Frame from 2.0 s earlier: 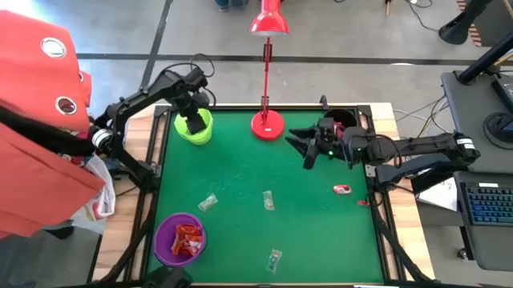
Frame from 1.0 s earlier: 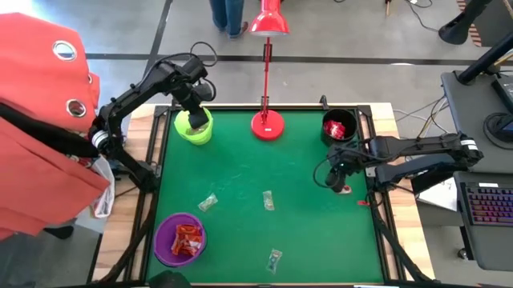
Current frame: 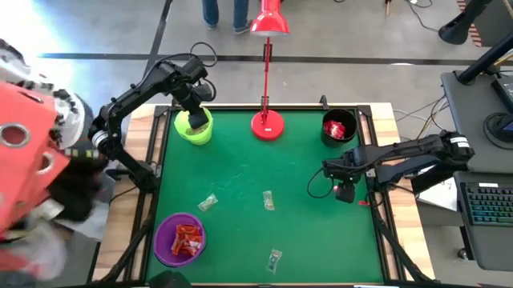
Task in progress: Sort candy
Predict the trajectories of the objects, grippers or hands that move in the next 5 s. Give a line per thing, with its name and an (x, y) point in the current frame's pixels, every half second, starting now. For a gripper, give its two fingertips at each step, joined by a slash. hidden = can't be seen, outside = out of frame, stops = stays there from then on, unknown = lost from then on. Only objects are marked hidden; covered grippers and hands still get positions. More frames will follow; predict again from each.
red and white wrapped candy: (342, 189) (342, 189) (342, 189) (341, 188) (329, 182) (312, 163) (291, 140) (278, 136) (271, 135) (264, 133) (262, 132)
robot's left gripper: (200, 115)/(202, 119) (200, 115)/(202, 119) (201, 115)/(203, 119) (201, 115)/(203, 119) (200, 116)/(202, 120) (220, 129)/(220, 133) (249, 131)/(247, 138) (261, 126)/(259, 132) (262, 130)/(260, 136) (263, 131)/(260, 138) (263, 128)/(262, 133)
robot's right gripper: (343, 188)/(345, 180) (343, 193)/(346, 186) (344, 193)/(347, 187) (344, 192)/(346, 190) (340, 190)/(341, 190) (314, 168)/(314, 167) (293, 139)/(293, 139) (272, 138)/(273, 137) (264, 132)/(264, 132) stops

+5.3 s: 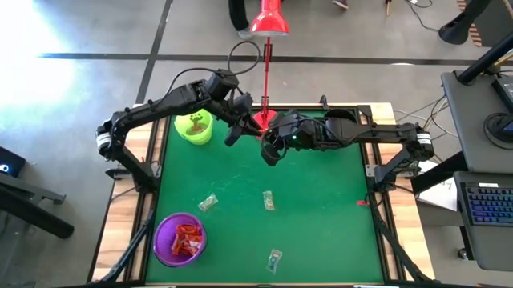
red and white wrapped candy: (261, 132) (261, 132) (246, 142) (221, 167) (204, 194) (195, 213) (185, 232) (184, 237) stops
robot's left gripper: (262, 131)/(262, 133) (262, 131)/(262, 132) (248, 137)/(248, 138) (222, 167)/(222, 168) (202, 194)/(202, 195) (179, 213)/(179, 214) (165, 224)/(167, 228) (186, 199)/(189, 205) (193, 182)/(195, 188) (192, 163)/(195, 169) (182, 148)/(185, 154)
robot's right gripper: (262, 137)/(262, 137) (260, 139)/(263, 135) (262, 141)/(266, 134) (264, 141)/(269, 134) (267, 143)/(271, 136) (270, 148)/(274, 141) (270, 148)/(274, 141) (275, 159)/(278, 151) (277, 165)/(282, 158) (274, 172)/(281, 168) (263, 191)/(270, 187)

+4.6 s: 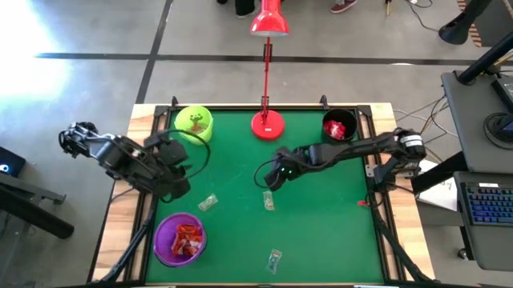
clear wrapped candy: (269, 200) (269, 200) hidden hidden hidden (234, 156) (237, 143) (240, 132) stops
robot's left gripper: (190, 159)/(193, 165) (182, 147)/(185, 154) (182, 147)/(184, 154) (182, 147)/(184, 154) (182, 147)/(184, 154) (180, 134)/(185, 142) (198, 132)/(202, 141) (220, 140)/(223, 148) (233, 136)/(235, 143) (238, 131)/(240, 138) (239, 128)/(240, 131)
robot's right gripper: (272, 177)/(279, 172) (262, 195)/(269, 190) (265, 203)/(273, 199) (268, 203)/(272, 201) (264, 202)/(264, 202) (242, 177)/(242, 177) (244, 147)/(244, 147) (247, 136)/(247, 136) (242, 137)/(242, 137) stops

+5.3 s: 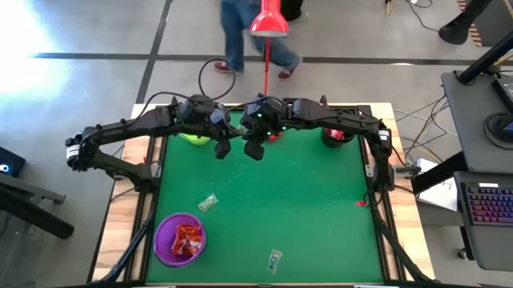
clear wrapped candy: (242, 129) (241, 130) (237, 130) (214, 126) (201, 122) (199, 125) (198, 127) stops
robot's left gripper: (241, 132)/(241, 132) (241, 135)/(241, 135) (236, 136)/(236, 136) (212, 127)/(213, 127) (191, 119)/(191, 119) (185, 126)/(185, 126) (186, 121)/(188, 123) (189, 132)/(191, 136) (195, 154)/(196, 160) (204, 171)/(205, 177) (207, 187)/(208, 192)
robot's right gripper: (243, 139)/(243, 139) (243, 141)/(244, 138) (244, 137)/(246, 129) (252, 138)/(255, 130) (253, 139)/(256, 131) (256, 141)/(259, 132) (256, 141)/(260, 133) (258, 143)/(261, 135) (258, 143)/(261, 135) (268, 147)/(271, 138) (269, 147)/(271, 138)

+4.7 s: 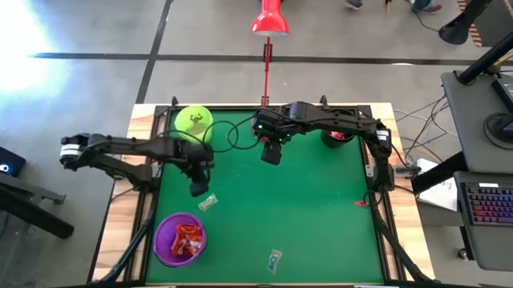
clear wrapped candy: (208, 202) (208, 202) (208, 202) hidden hidden hidden hidden (205, 136) (199, 121) (198, 123) (198, 125)
robot's left gripper: (205, 177)/(206, 183) (204, 189)/(206, 194) (206, 196)/(209, 201) (209, 200)/(212, 205) (211, 201)/(212, 203) (212, 198)/(212, 198) (215, 178)/(215, 178) (202, 137)/(202, 137) (193, 116)/(193, 116) (191, 114)/(194, 118) (189, 125)/(192, 129)
robot's right gripper: (268, 147)/(271, 138) (272, 148)/(275, 139) (273, 148)/(277, 140) (273, 148)/(277, 140) (277, 149)/(280, 141) (278, 149)/(280, 141) (280, 151)/(282, 143) (277, 154)/(280, 146) (278, 156)/(281, 148) (278, 156)/(282, 148) (285, 170)/(289, 162)

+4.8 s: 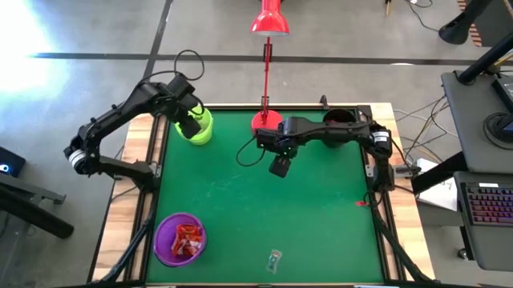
clear wrapped candy: (274, 260) (274, 260) (274, 260) (274, 260) hidden hidden hidden hidden hidden (263, 230) (252, 199)
robot's left gripper: (187, 118)/(191, 123) (187, 132)/(190, 137) (185, 130)/(188, 135) (185, 128)/(188, 134) (184, 128)/(187, 134) (184, 128)/(187, 134) (185, 128)/(187, 134) (185, 128)/(187, 134) (185, 128)/(187, 134) (191, 142)/(191, 147) (201, 152)/(201, 156)
robot's right gripper: (283, 160)/(286, 153) (284, 184)/(289, 177) (280, 207)/(289, 203) (266, 225)/(274, 222) (262, 252)/(271, 251) (272, 260)/(282, 260) (272, 261)/(281, 262) (269, 262)/(277, 263) (273, 260)/(273, 260) (260, 234)/(260, 234) (250, 201)/(251, 201)

